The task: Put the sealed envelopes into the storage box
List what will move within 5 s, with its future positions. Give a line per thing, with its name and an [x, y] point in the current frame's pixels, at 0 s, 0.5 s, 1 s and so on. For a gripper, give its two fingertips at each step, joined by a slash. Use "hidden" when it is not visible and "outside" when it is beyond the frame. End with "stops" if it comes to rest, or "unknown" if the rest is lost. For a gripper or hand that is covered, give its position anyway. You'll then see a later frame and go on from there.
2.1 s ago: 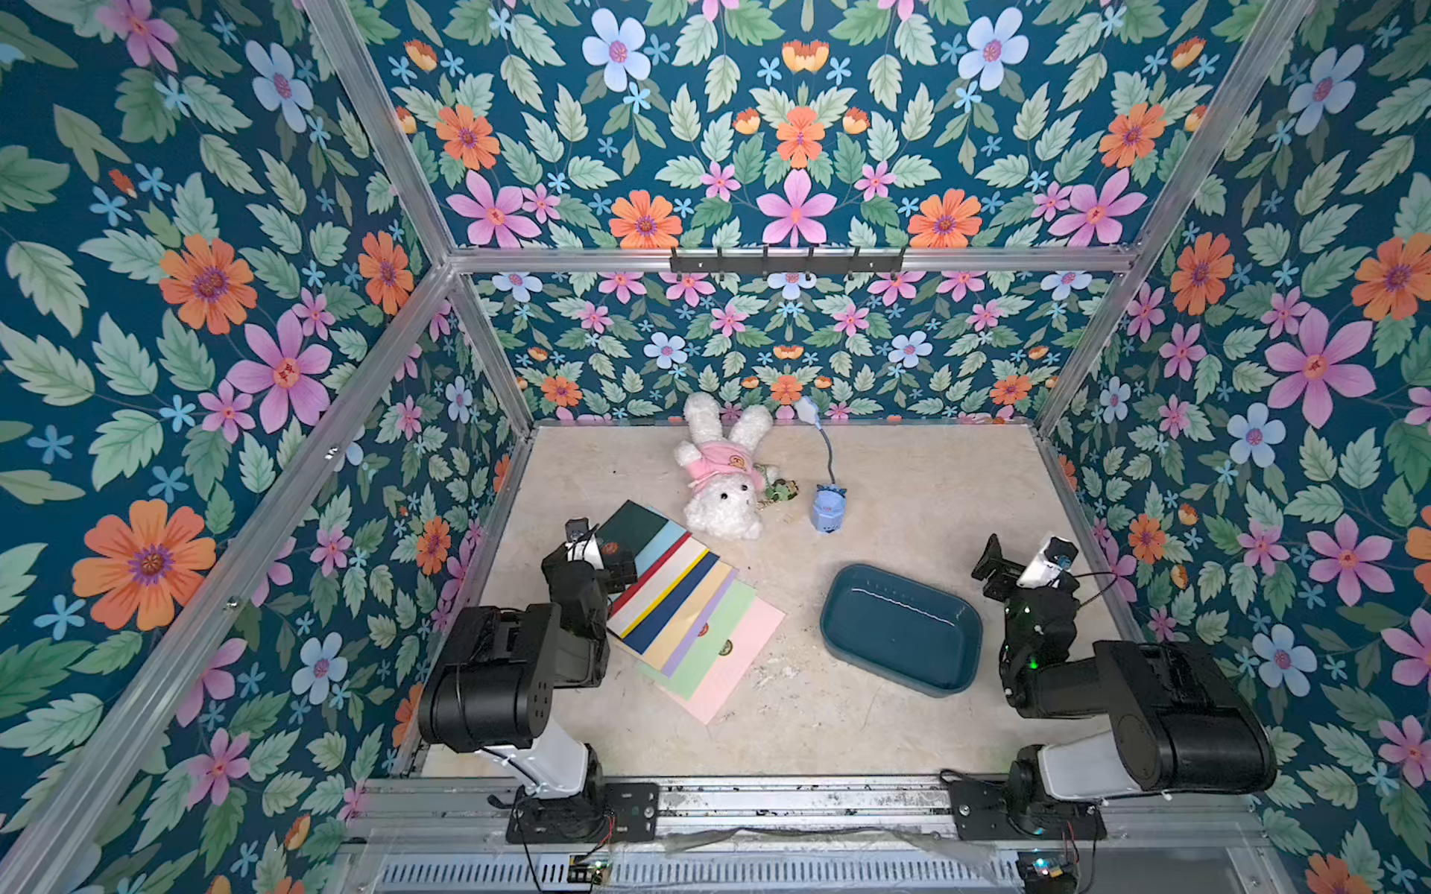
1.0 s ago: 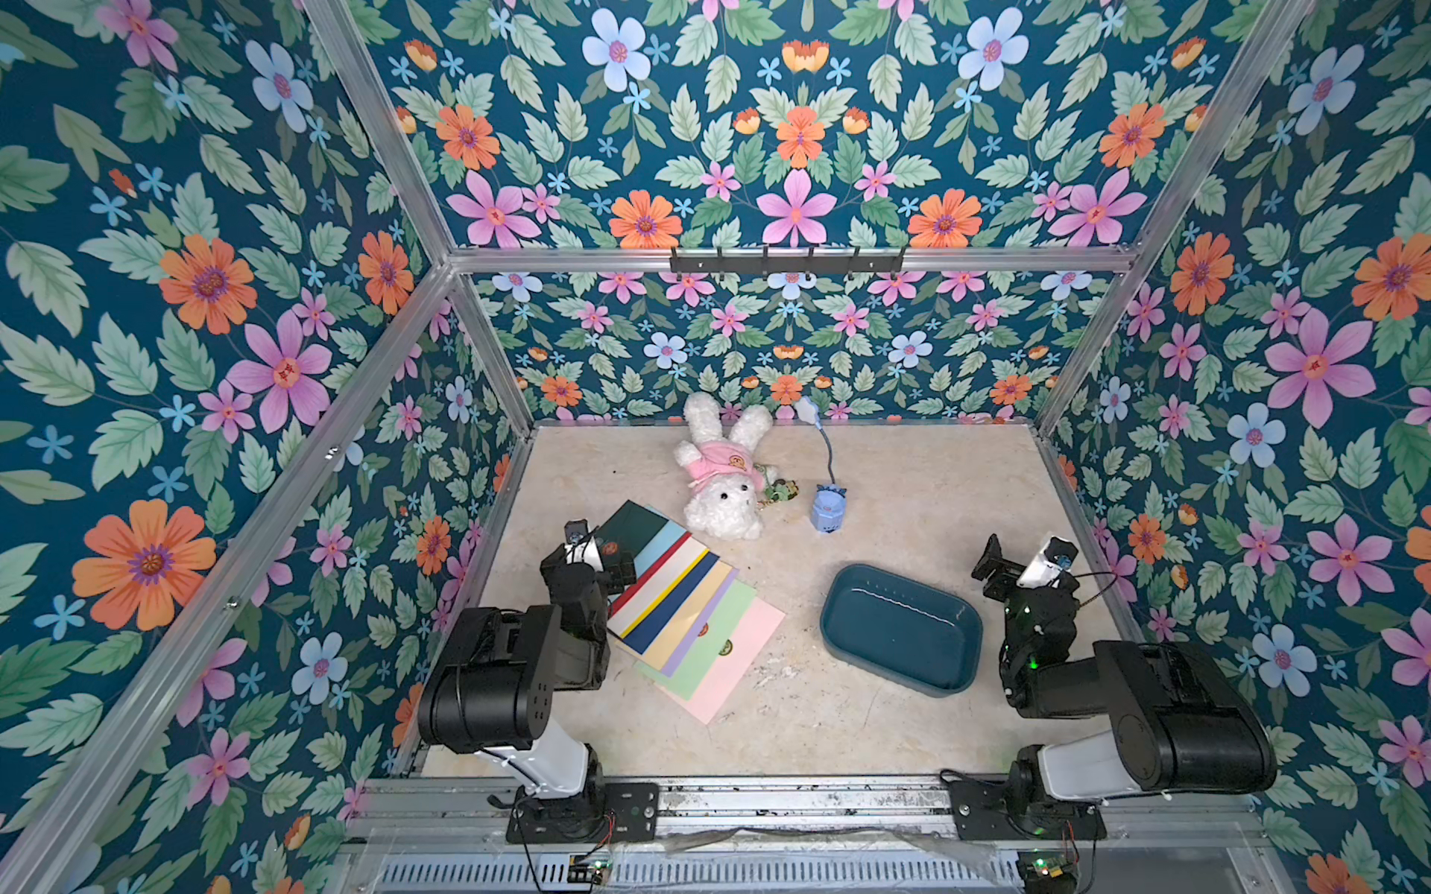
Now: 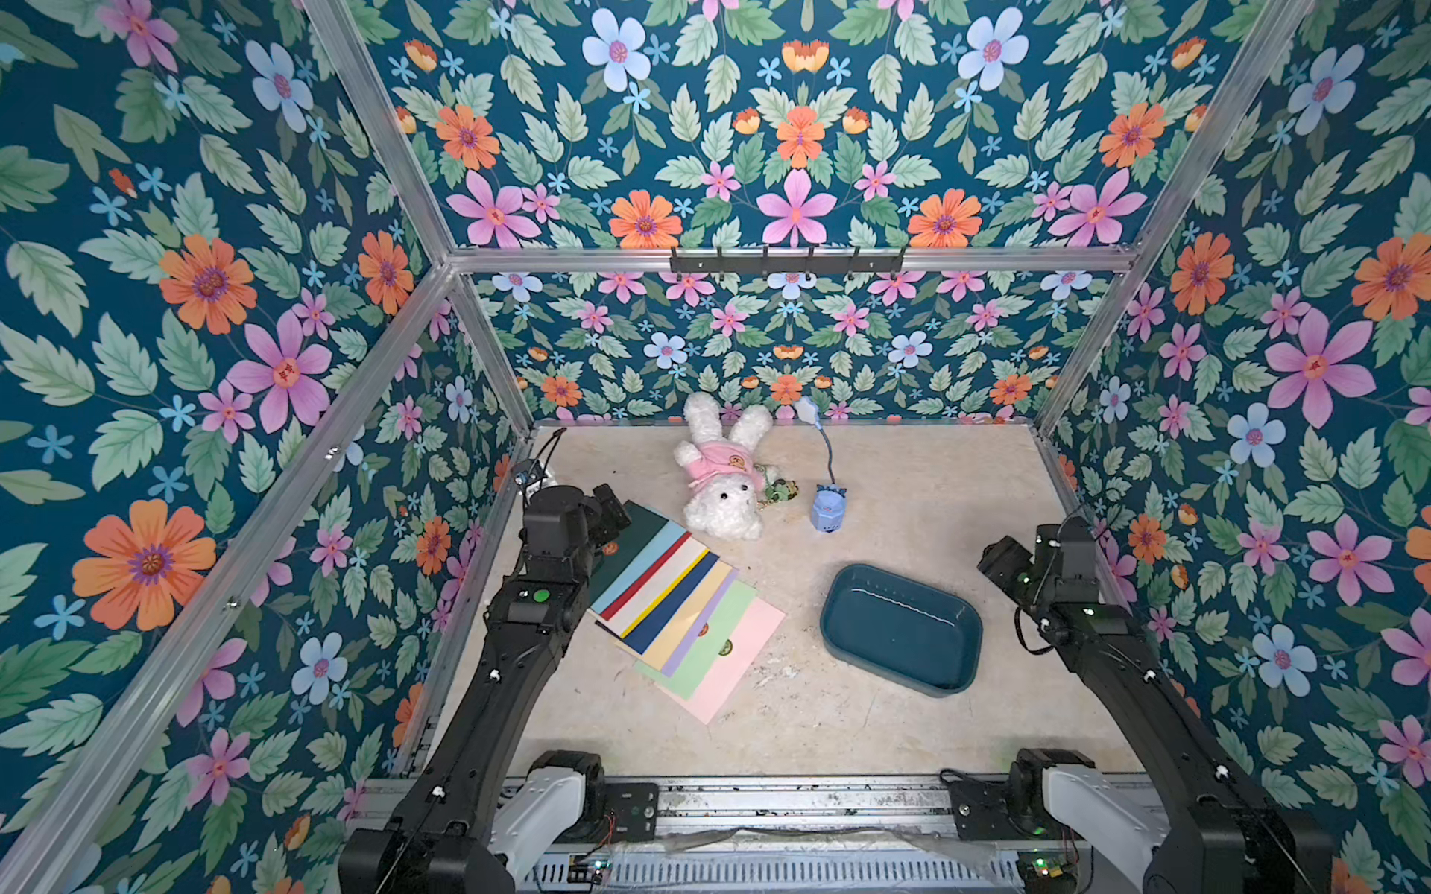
teal storage box: [901, 628] [894, 616] [874, 593] [864, 599] stops
dark green envelope: [617, 554] [617, 554] [617, 554] [617, 554] [617, 554] [617, 554] [618, 554] [619, 554] [669, 595] stops
light blue envelope: [626, 561] [626, 561] [626, 561] [626, 561] [626, 561] [626, 561] [627, 561] [628, 561] [675, 603] stops
red envelope: [633, 568] [633, 568] [633, 568] [633, 568] [633, 568] [633, 568] [633, 568] [633, 568] [682, 610] stops
cream envelope: [637, 572] [637, 572] [637, 572] [637, 572] [637, 572] [637, 572] [637, 572] [637, 572] [684, 615] stops
yellow envelope: [646, 579] [646, 579] [646, 579] [646, 579] [646, 579] [646, 579] [646, 579] [646, 579] [686, 619] stops
navy envelope: [657, 590] [657, 590] [657, 590] [657, 590] [657, 590] [657, 590] [657, 590] [657, 590] [691, 624] stops
robot's left gripper: [558, 516]/[607, 489] [587, 536]/[633, 517] [591, 539]/[637, 523] [600, 559]/[644, 544] [617, 577]/[652, 562] [621, 550]/[655, 533] [598, 546]/[627, 527] [607, 557]/[635, 540] [658, 586]/[689, 568] [635, 579]/[657, 566] [635, 580]/[656, 568]
robot's right gripper: [985, 549]/[1017, 577] [949, 622]/[971, 638] [934, 584]/[937, 586] [921, 586]/[924, 586] [921, 553]/[948, 554] [768, 559]/[791, 564] [716, 600]/[740, 602] [722, 593]/[746, 596] [728, 585]/[751, 588] [706, 577]/[727, 584] [700, 582]/[720, 592]

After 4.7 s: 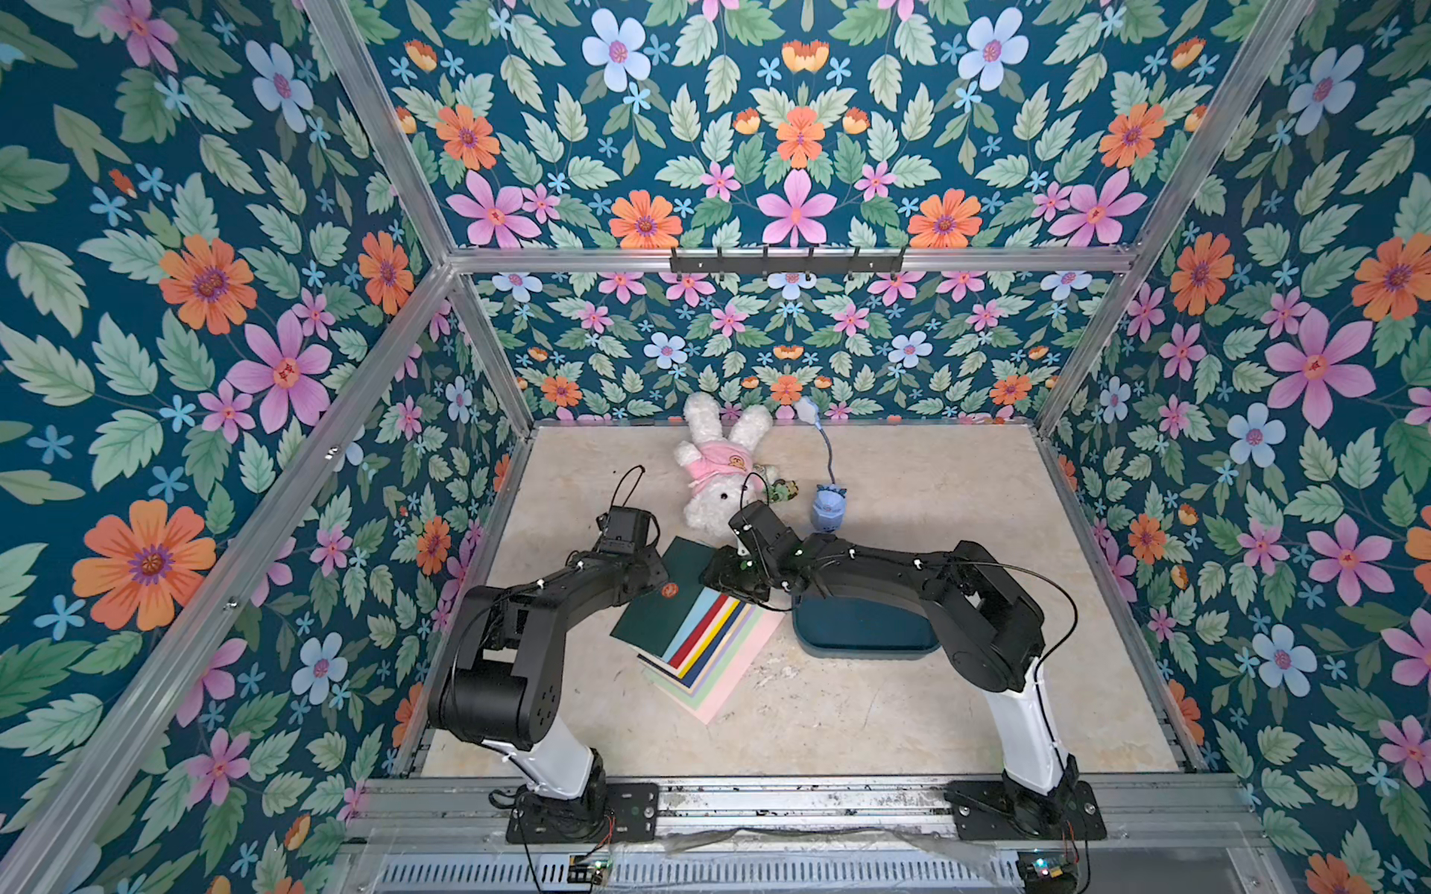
dark green envelope: [666, 595] [663, 595] [661, 592] [671, 582] [680, 572] [725, 569] [747, 569] [750, 555] [794, 535] [848, 535] [861, 549]
robot's left gripper: [634, 584]/[656, 572] [637, 580]/[656, 569] [649, 574]/[665, 565] [656, 583]/[672, 573] [640, 559]/[669, 543] [689, 542]/[712, 542] [718, 559]/[726, 567] [729, 563]/[729, 563] [782, 529]/[783, 530] [855, 542]/[855, 543] [860, 569]/[861, 571]
robot's right gripper: [701, 578]/[722, 586] [694, 582]/[712, 592] [687, 578]/[704, 590] [691, 572]/[696, 576] [694, 550]/[695, 550] [764, 563]/[765, 563] [765, 554]/[765, 554] [770, 550]/[770, 548] [916, 529]/[931, 534] [973, 563]/[991, 572] [976, 564]/[994, 574]

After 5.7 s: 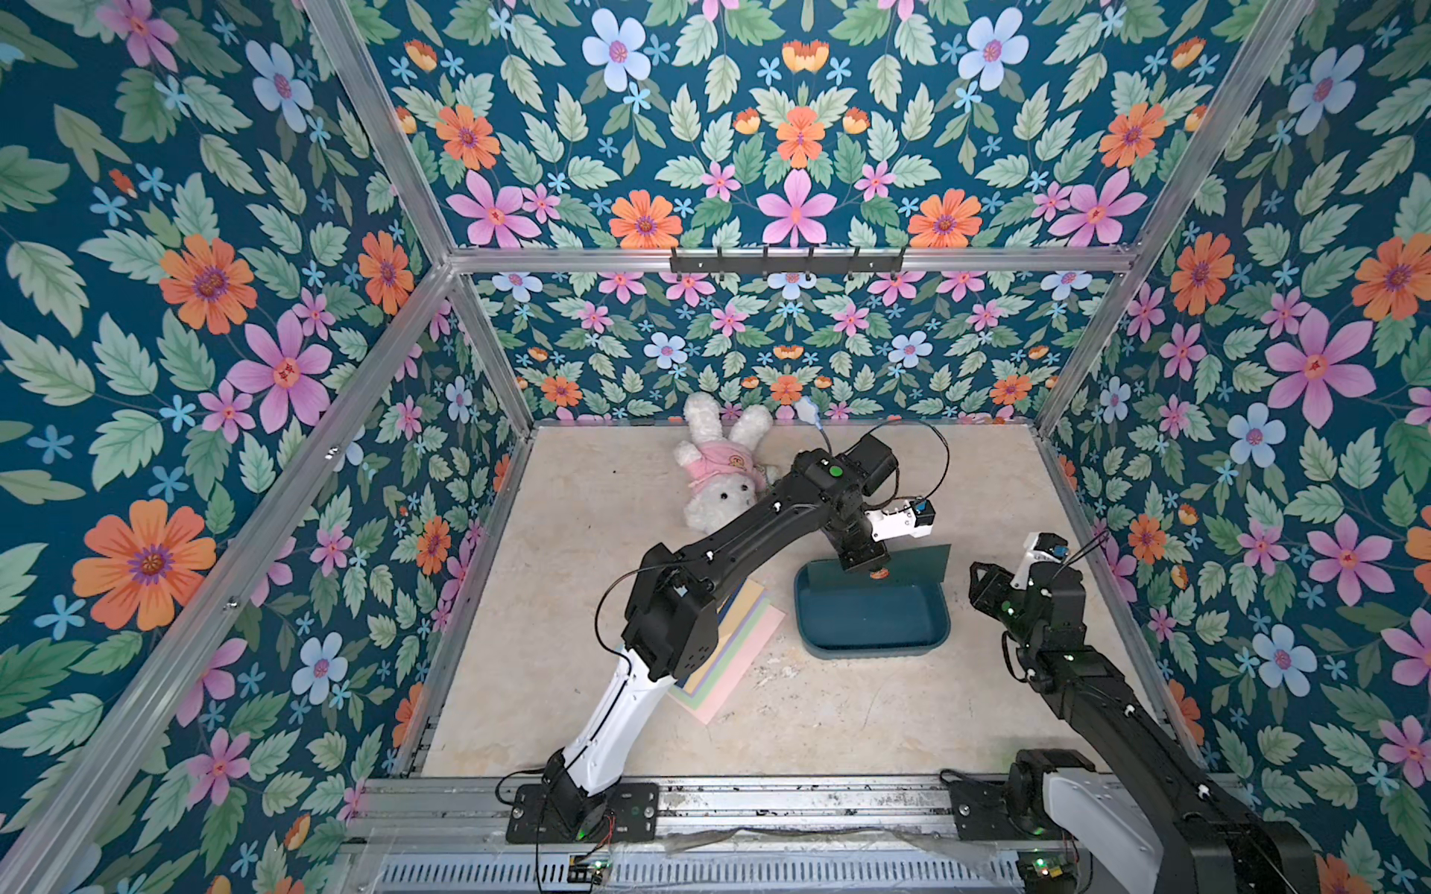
dark green envelope: [879, 568] [868, 572] [862, 577] [859, 580] [859, 587] stops
robot's left gripper: [878, 568]/[878, 569] [864, 577]/[865, 578] [861, 575]/[861, 576] [858, 574]/[860, 581] [858, 530]/[863, 547] [708, 533]/[725, 537] [644, 572]/[659, 566] [651, 591]/[665, 585] stops
robot's right gripper: [971, 566]/[990, 576] [970, 565]/[988, 574] [968, 565]/[986, 574] [967, 565]/[985, 575] [967, 561]/[986, 571] [900, 539]/[919, 547] [723, 566]/[742, 571] [695, 590]/[712, 599] [697, 593]/[715, 602] [701, 594]/[719, 603] [693, 582]/[711, 592]

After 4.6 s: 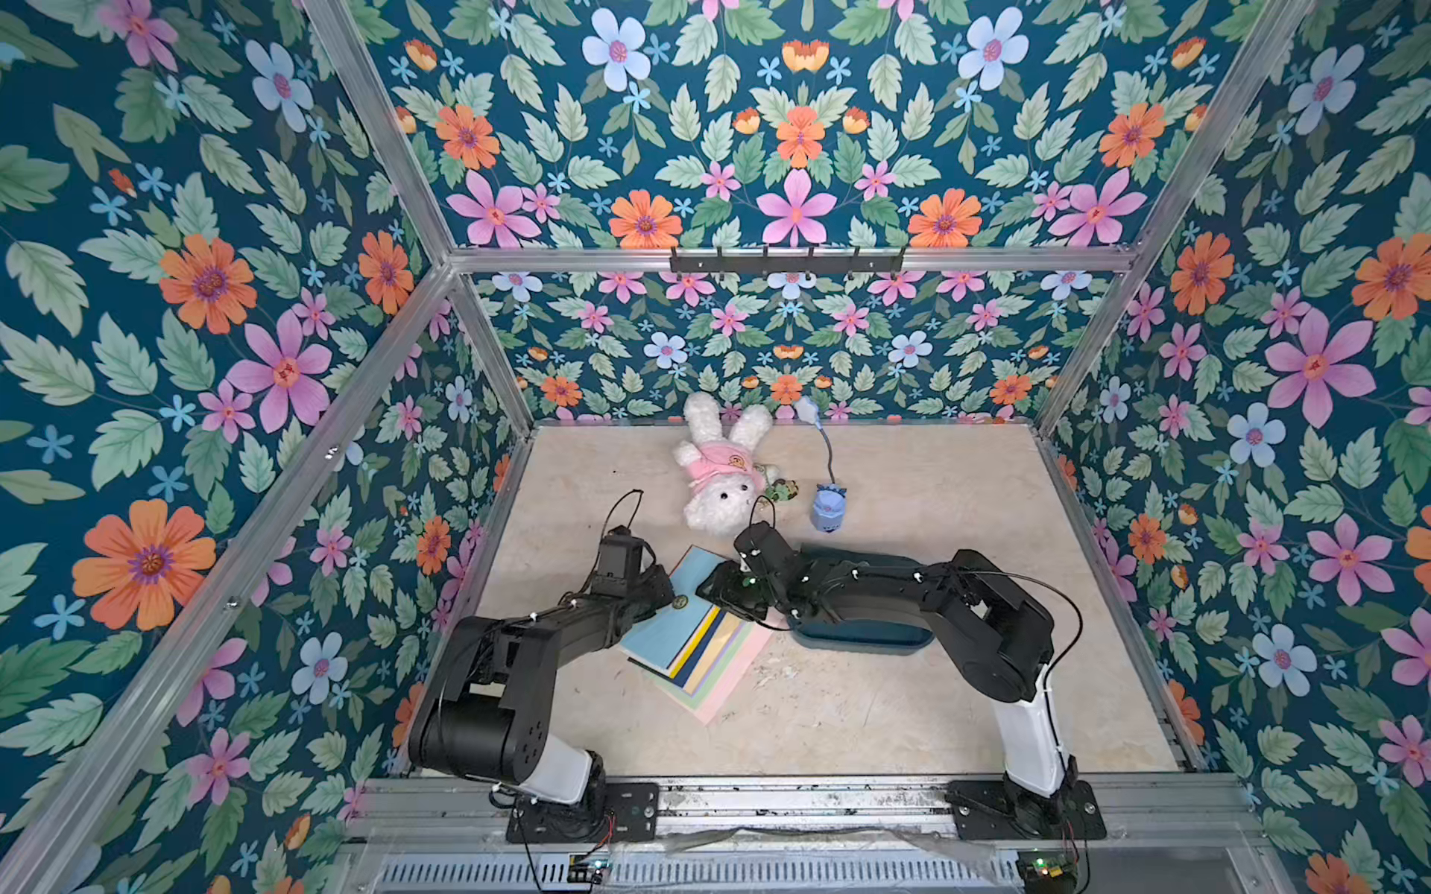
light blue envelope: [675, 606] [675, 600] [682, 588] [694, 573] [731, 559] [731, 557] [776, 536] [865, 552] [865, 583] [863, 592] [862, 595]
robot's left gripper: [657, 589]/[669, 584] [660, 589]/[671, 585] [660, 586]/[675, 579] [654, 528]/[677, 524] [708, 533]/[720, 542] [721, 551]/[721, 551] [791, 528]/[792, 529] [878, 556]/[878, 557] [868, 584]/[868, 585] [868, 583]/[868, 590] [866, 547]/[869, 560]
robot's right gripper: [698, 590]/[717, 600] [692, 579]/[708, 589] [694, 588]/[695, 589] [706, 560]/[706, 560] [747, 550]/[748, 549] [751, 547]/[752, 545] [895, 508]/[908, 509] [960, 535]/[974, 544] stops

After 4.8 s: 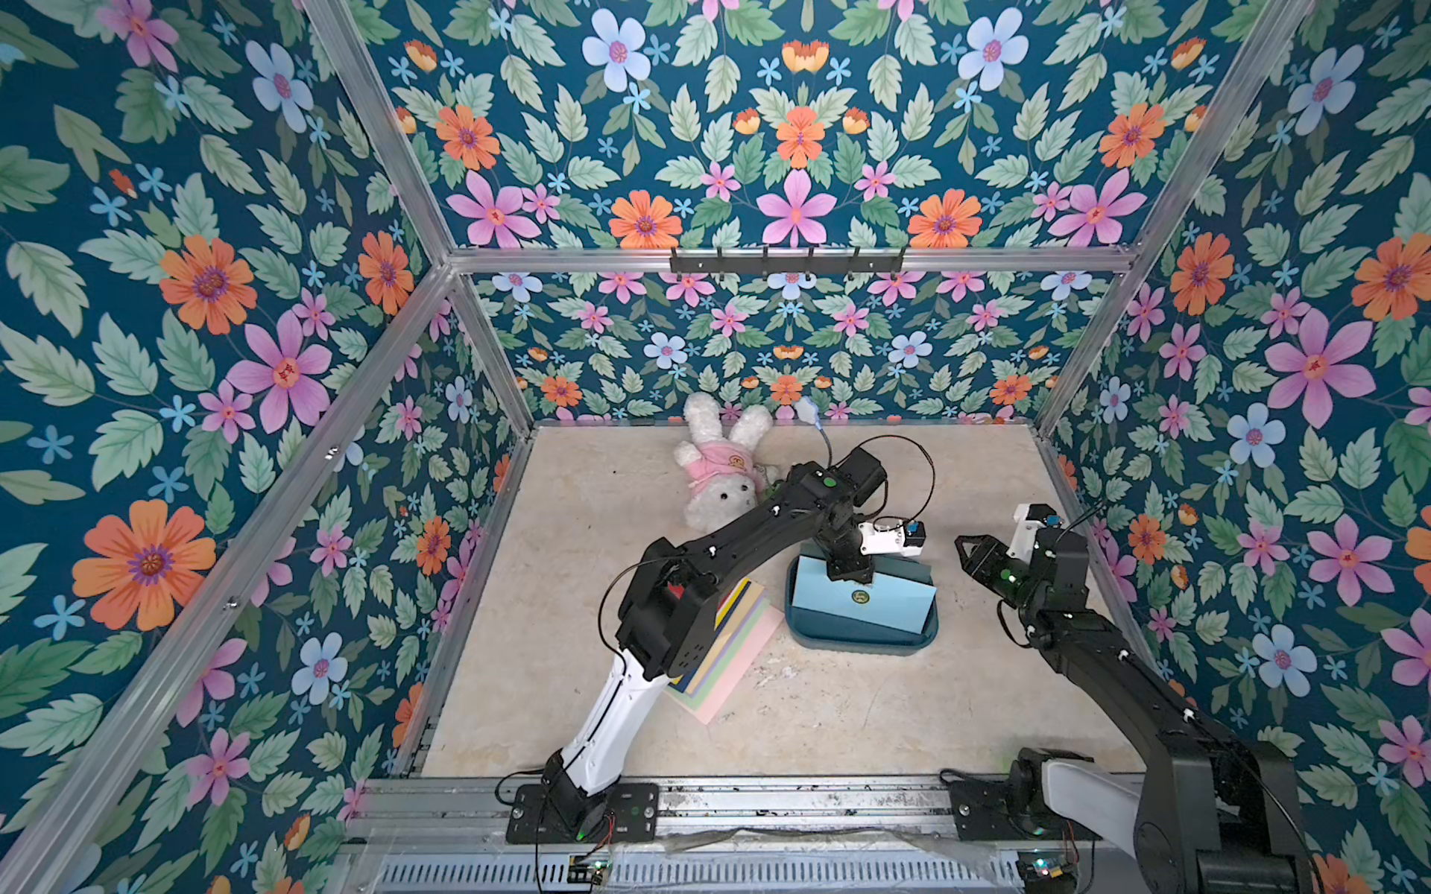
robot's left gripper: [868, 571]/[869, 582] [798, 505]/[809, 517] [656, 561]/[672, 556] [652, 589]/[667, 582] [656, 591]/[669, 585] [661, 588]/[672, 583] stops
robot's right gripper: [957, 539]/[971, 549] [954, 530]/[968, 541] [793, 549]/[809, 556] [702, 599]/[719, 606] [698, 606]/[714, 616] [703, 607]/[720, 617] [699, 606]/[716, 617] [700, 606]/[717, 616] [702, 605]/[719, 616] stops

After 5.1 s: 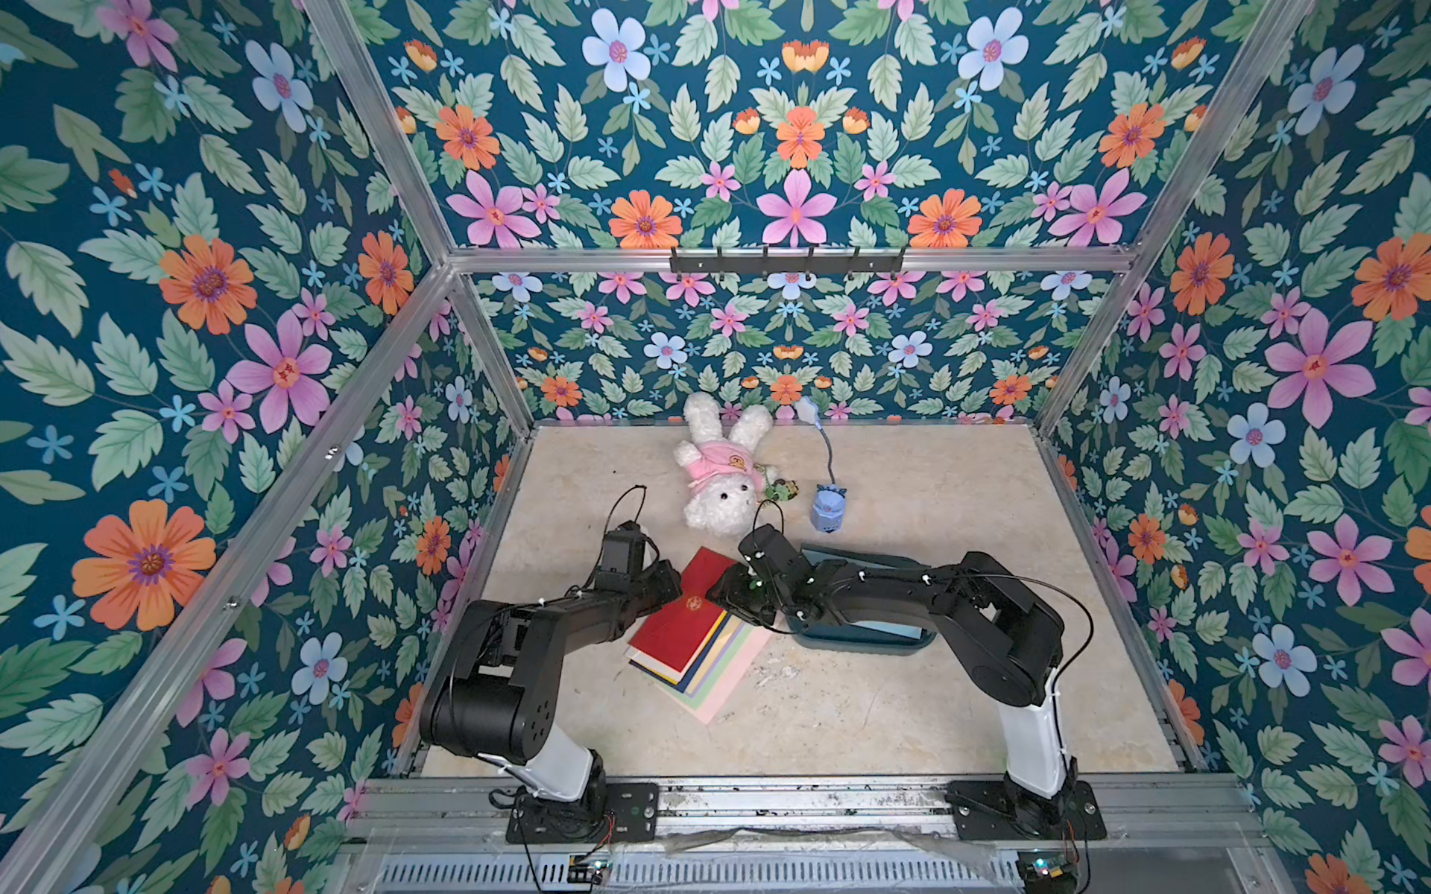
red envelope: [686, 608] [686, 608] [686, 607] [686, 606] [685, 603] [683, 598] [680, 592] [715, 572] [735, 563] [759, 562] [813, 569]
robot's left gripper: [669, 585]/[678, 581] [669, 585]/[677, 582] [670, 585]/[677, 582] [670, 584]/[677, 581] [670, 584]/[677, 581] [671, 584]/[678, 581] [649, 555]/[666, 547] [662, 514]/[688, 517] [708, 542]/[719, 552] [718, 544]/[718, 544] [812, 532]/[813, 534]
robot's right gripper: [708, 594]/[726, 605] [709, 596]/[728, 606] [704, 590]/[722, 600] [707, 593]/[726, 603] [704, 588]/[722, 597] [697, 586]/[711, 595] [689, 577]/[690, 578] [721, 554]/[722, 554] [762, 554]/[762, 553] [768, 547]/[772, 535] [936, 513]/[952, 519]

